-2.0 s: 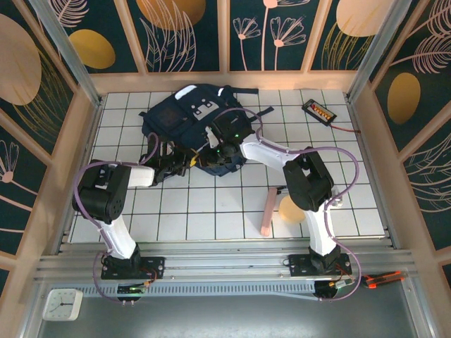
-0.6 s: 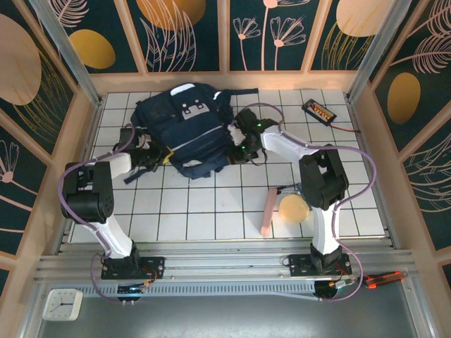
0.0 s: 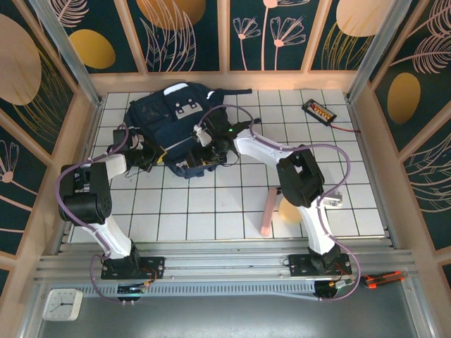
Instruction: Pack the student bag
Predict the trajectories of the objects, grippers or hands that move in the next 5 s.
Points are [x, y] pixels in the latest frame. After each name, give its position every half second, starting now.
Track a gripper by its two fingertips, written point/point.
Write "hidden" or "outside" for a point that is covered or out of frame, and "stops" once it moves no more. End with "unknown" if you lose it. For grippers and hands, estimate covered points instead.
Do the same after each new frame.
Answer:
navy blue backpack: [178, 129] [178, 129] [177, 129] [176, 130] [175, 131] [174, 131] [172, 132] [180, 132] [190, 132] stops
robot's left gripper: [163, 155]/[164, 154] [164, 155]/[164, 154] [163, 155]/[163, 154] [163, 155]/[163, 154] [166, 157]/[166, 156] [164, 157]/[165, 156] [150, 154]/[154, 144] [158, 178]/[165, 159] [169, 161]/[169, 160] [157, 160]/[157, 159] [153, 165]/[160, 146]
robot's right gripper: [189, 166]/[199, 164] [179, 168]/[188, 167] [178, 174]/[186, 170] [183, 172]/[184, 171] [208, 174]/[208, 174] [220, 166]/[220, 165] [210, 157]/[211, 157] [189, 170]/[190, 170] [186, 172]/[186, 171] [216, 159]/[217, 158] [217, 161]/[218, 161]

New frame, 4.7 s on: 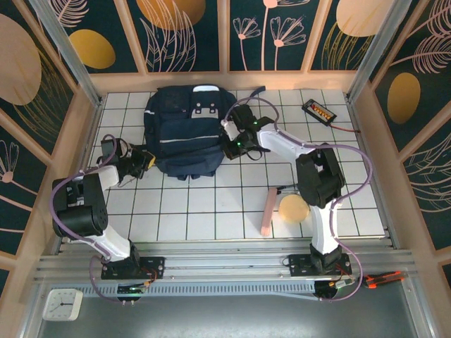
navy blue backpack: [190, 132] [191, 131] [192, 131] [193, 130] [185, 127] [186, 128] [186, 128] [187, 128] [188, 128] [183, 135] [182, 137]
robot's left gripper: [152, 159]/[152, 158] [161, 165]/[169, 146] [178, 168]/[179, 164] [169, 167]/[169, 166] [164, 168]/[164, 168] [146, 179]/[157, 161] [154, 144]/[166, 126] [172, 152]/[180, 133] [175, 150]/[181, 129] [175, 169]/[181, 149] [175, 169]/[180, 153]
robot's right gripper: [227, 155]/[228, 155] [217, 157]/[217, 157] [213, 159]/[213, 159] [242, 140]/[242, 140] [238, 122]/[238, 122] [244, 113]/[254, 109] [219, 98]/[227, 104] [222, 115]/[229, 123] [223, 119]/[231, 126] [218, 118]/[223, 125] [215, 133]/[220, 138]

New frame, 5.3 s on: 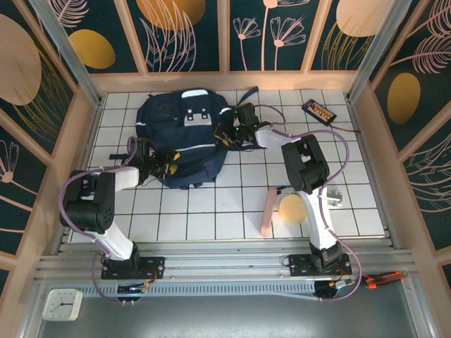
navy blue backpack: [183, 137] [186, 137] [189, 137] [189, 131] [189, 133] [188, 137] [187, 140] [187, 141] [187, 142] [188, 144] [190, 149]
robot's left gripper: [177, 166]/[179, 157] [173, 160]/[173, 159] [169, 145]/[169, 145] [171, 122]/[171, 122] [170, 132]/[170, 131] [169, 128]/[169, 127] [170, 134]/[170, 133] [169, 136]/[169, 135] [169, 136]/[169, 136] [169, 141]/[169, 140] [168, 150]/[168, 150]
robot's right gripper: [215, 137]/[220, 141] [217, 142]/[224, 148] [222, 140]/[229, 138] [217, 141]/[221, 130] [207, 168]/[210, 156] [232, 136]/[236, 123] [222, 141]/[224, 129] [222, 146]/[223, 136] [224, 144]/[224, 143] [227, 147]/[227, 146] [228, 149]/[228, 148]

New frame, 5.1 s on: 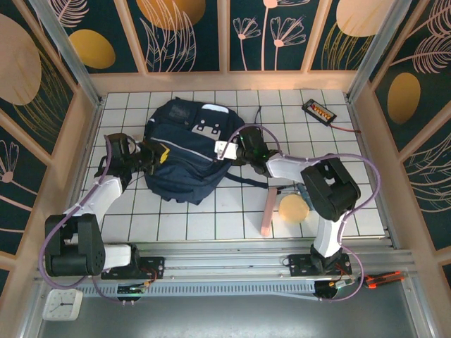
robot's left gripper: [167, 151]/[167, 150] [165, 150]/[165, 150] [166, 153]/[166, 153] [166, 157]/[166, 156] [166, 157]/[166, 157] [166, 159]/[166, 158] [143, 139]/[164, 129] [174, 135]/[193, 145] [191, 138]/[205, 149] [201, 147]/[201, 147] [202, 138]/[203, 138]
robot's right gripper: [226, 148]/[226, 148] [210, 172]/[210, 171] [226, 136]/[232, 126] [225, 160]/[229, 149] [225, 156]/[226, 152] [227, 153]/[227, 153] [224, 145]/[224, 144] [221, 135]/[221, 135] [221, 134]/[221, 134] [221, 133]/[221, 133] [222, 140]/[223, 139]

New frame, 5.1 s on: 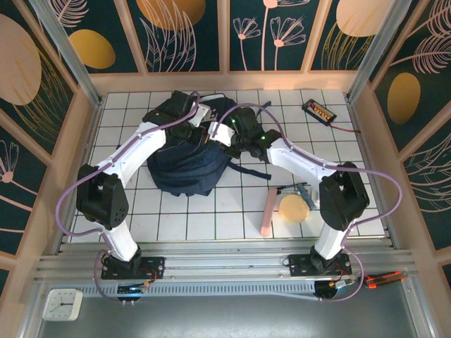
navy blue backpack: [193, 144] [197, 143] [204, 140] [208, 142] [210, 142] [209, 142] [205, 142] [204, 144] [204, 144] [204, 144] [208, 140]
robot's left gripper: [202, 136]/[203, 137] [208, 129]/[209, 129] [212, 117]/[212, 117] [208, 96]/[223, 94] [191, 96]/[208, 97] [153, 158]/[173, 161] [189, 153]/[202, 162] [191, 154]/[201, 164] [188, 153]/[197, 164] [190, 158]/[197, 166] [196, 156]/[196, 156]
robot's right gripper: [222, 141]/[222, 141] [212, 155]/[212, 155] [205, 156]/[205, 156] [233, 155]/[233, 155] [235, 152]/[235, 152] [232, 151]/[232, 151] [226, 154]/[226, 154] [221, 157]/[221, 156] [221, 157]/[221, 157] [222, 157]/[222, 157] [225, 156]/[225, 155]

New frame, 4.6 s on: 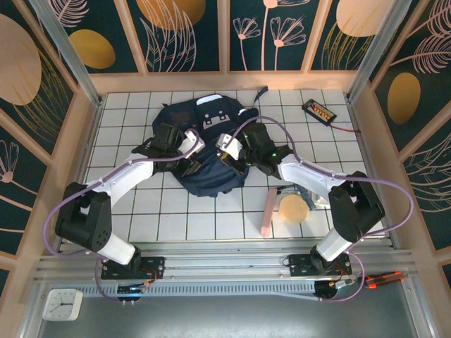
navy blue backpack: [204, 144] [210, 139] [215, 136] [217, 135] [218, 134] [216, 131] [221, 129] [215, 133] [207, 139] [200, 141] [196, 141]
robot's left gripper: [191, 157]/[197, 164] [197, 153]/[198, 153] [206, 136]/[207, 136] [209, 125]/[209, 125] [212, 125]/[213, 125] [203, 119]/[203, 119] [210, 109]/[210, 109] [203, 112]/[203, 112] [173, 143]/[194, 148] [183, 131]/[207, 140] [196, 131]/[196, 131]
robot's right gripper: [223, 157]/[223, 157] [227, 154]/[227, 154] [224, 152]/[224, 151] [209, 151]/[209, 151] [204, 154]/[205, 154] [186, 145]/[188, 143] [193, 182]/[204, 171] [222, 105]/[233, 111] [222, 115]/[225, 120] [212, 112]/[212, 113] [206, 114]/[212, 120]

